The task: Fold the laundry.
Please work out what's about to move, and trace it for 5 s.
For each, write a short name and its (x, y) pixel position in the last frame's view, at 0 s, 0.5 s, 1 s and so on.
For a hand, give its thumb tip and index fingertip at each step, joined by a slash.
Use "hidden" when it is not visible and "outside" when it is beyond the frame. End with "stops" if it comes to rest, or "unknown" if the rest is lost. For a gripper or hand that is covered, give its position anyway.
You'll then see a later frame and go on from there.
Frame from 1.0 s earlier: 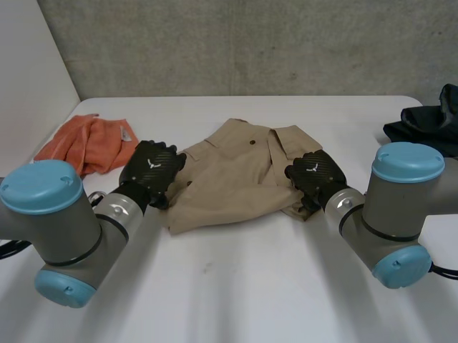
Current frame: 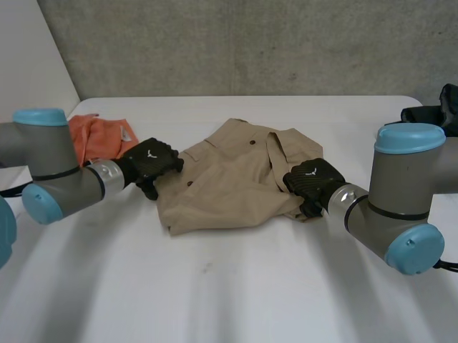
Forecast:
khaki shorts: (238, 179) (217, 180) (197, 182) (203, 192) (203, 185) (209, 167) (218, 174) (211, 191) (199, 179) (204, 179) (186, 139)
left gloved robot hand: (154, 197)/(181, 167) (195, 183)/(228, 141) (235, 169)/(274, 115) (163, 204)/(186, 151) (155, 254)/(167, 201) (185, 234)/(189, 190) (182, 163)/(182, 139) (155, 184)/(171, 138) (112, 230)/(126, 174) (162, 218)/(165, 187) (110, 108)/(113, 86)
right gloved robot hand: (305, 214)/(288, 184) (320, 195)/(303, 151) (336, 177)/(318, 117) (305, 206)/(272, 165) (285, 202)/(259, 180) (275, 146)/(256, 116) (323, 161)/(306, 136) (282, 203)/(268, 176) (257, 149)/(242, 120) (261, 152)/(245, 123) (326, 113)/(308, 83)

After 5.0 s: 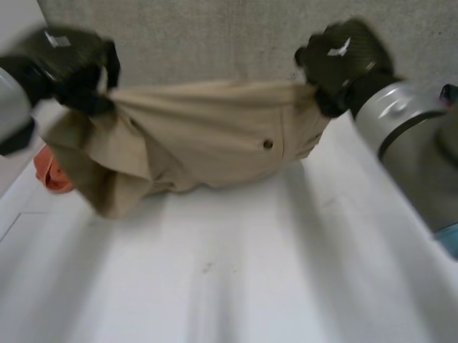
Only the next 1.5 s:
khaki shorts: (186, 139) (213, 104) (214, 70) (229, 149)
left gloved robot hand: (110, 108)/(113, 86) (117, 31)/(132, 21) (127, 32)/(142, 19) (157, 182)/(180, 156)
right gloved robot hand: (326, 113)/(308, 83) (320, 62)/(309, 35) (324, 66)/(315, 40) (336, 184)/(318, 162)

